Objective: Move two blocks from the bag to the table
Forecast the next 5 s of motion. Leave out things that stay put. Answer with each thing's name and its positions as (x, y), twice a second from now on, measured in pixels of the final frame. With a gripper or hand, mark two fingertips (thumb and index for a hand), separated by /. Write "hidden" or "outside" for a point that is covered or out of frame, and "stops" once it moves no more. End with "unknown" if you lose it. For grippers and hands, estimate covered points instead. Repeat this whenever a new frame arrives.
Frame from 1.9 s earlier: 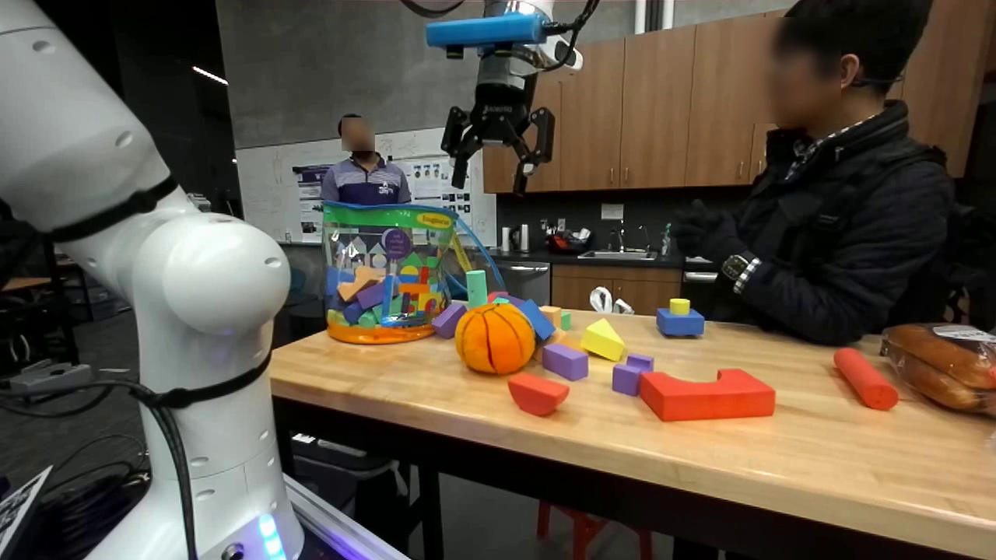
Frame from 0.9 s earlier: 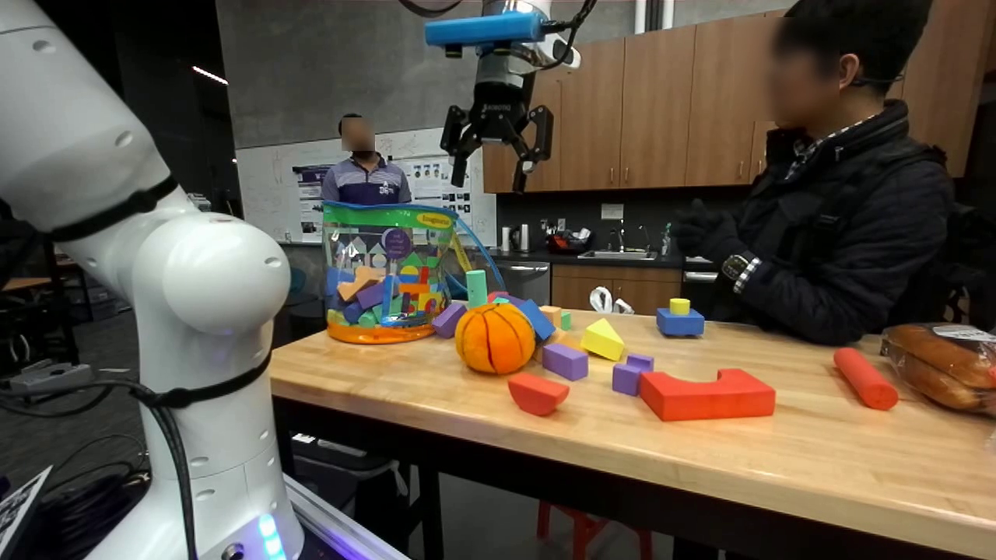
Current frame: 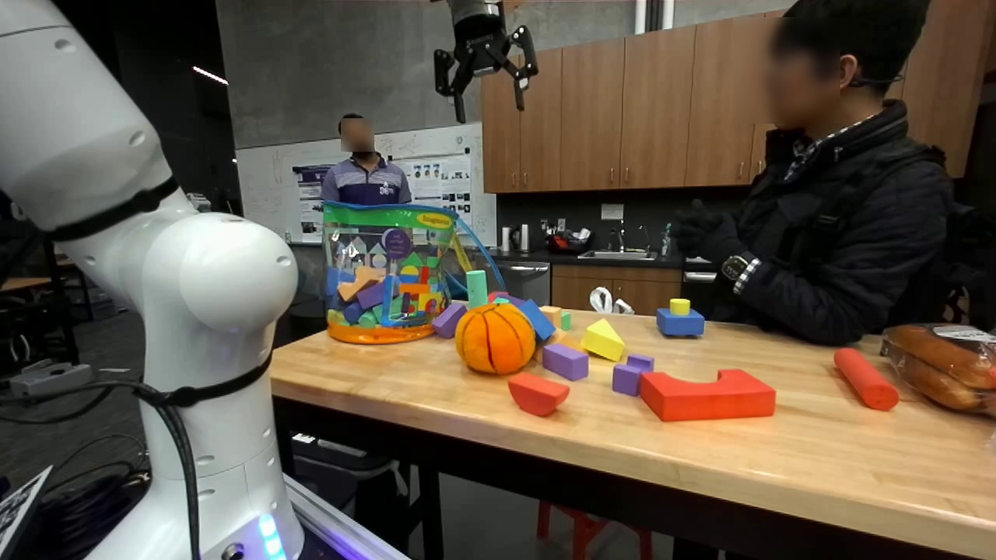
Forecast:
gripper: (519, 113)/(465, 125) (493, 103)/(446, 118) (458, 116)/(417, 131) (421, 145)/(382, 157) (407, 167)/(367, 176) (408, 167)/(368, 176) (411, 174)/(372, 181) (415, 184)/(378, 193) (412, 209)/(377, 216) stops

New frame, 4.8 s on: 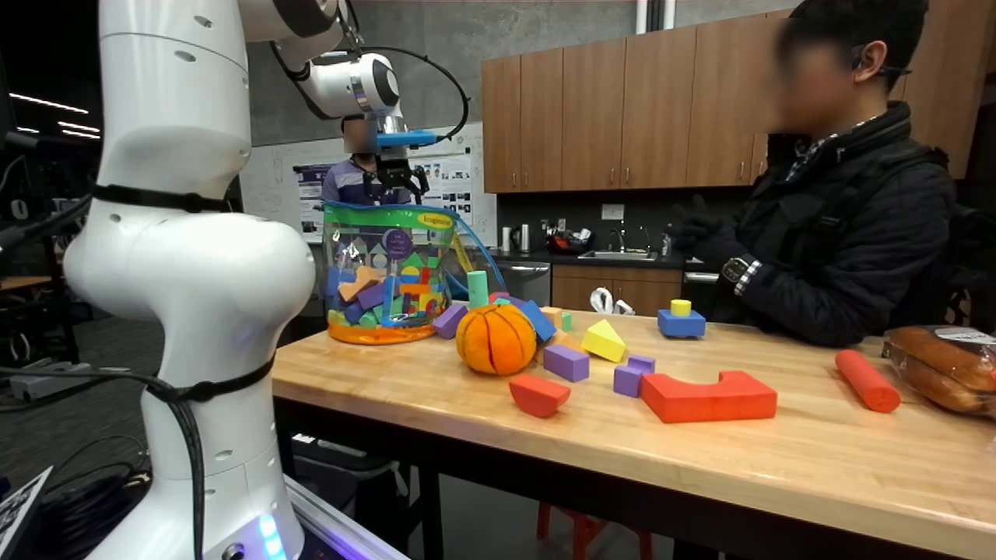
gloved hand on the left: (699, 196)/(672, 205) (694, 199)/(671, 213) (695, 205)/(672, 219) (695, 211)/(672, 225) (684, 204)/(660, 223) (667, 187)/(641, 203) (643, 161)/(617, 170) (637, 170)/(612, 180) outside outside (698, 306)/(690, 316)
gloved hand on the right: (699, 202)/(669, 226) (696, 207)/(669, 228) (697, 212)/(671, 232) (698, 217)/(671, 235) (687, 213)/(659, 233) (681, 205)/(651, 224) (679, 198)/(648, 210) (679, 211)/(645, 224) (679, 247)/(650, 253) (679, 275)/(654, 275) outside
gripper: (419, 213)/(385, 218) (419, 219)/(385, 223) (425, 250)/(392, 252) (431, 274)/(398, 275) (442, 274)/(409, 277) (442, 278)/(409, 282) (442, 280)/(409, 283) (441, 279)/(408, 283) (445, 283)/(412, 287) (447, 293)/(422, 296) (446, 292)/(431, 295)

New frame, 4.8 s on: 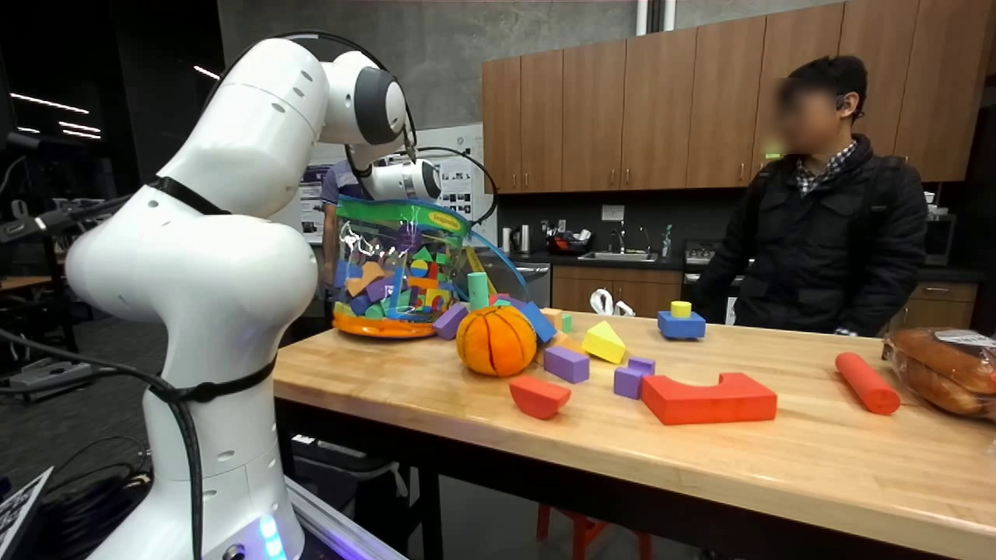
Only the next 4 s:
blue cylinder block: hidden hidden hidden hidden (448, 176) (451, 162) (479, 172) (522, 198) (579, 287)
red foam block: hidden hidden hidden hidden (451, 193) (457, 182) (483, 193) (524, 220) (554, 297)
gloved hand on the left: (693, 305)/(685, 314) (705, 309)/(698, 319) (731, 312)/(720, 324) outside outside outside outside outside outside
gripper: (446, 294)/(430, 296) (448, 285)/(434, 287) (446, 263)/(431, 266) (444, 237)/(430, 242) (451, 192)/(438, 200) (457, 158)/(445, 170) (485, 168)/(472, 178) (533, 192)/(518, 201) (548, 209)/(526, 219)

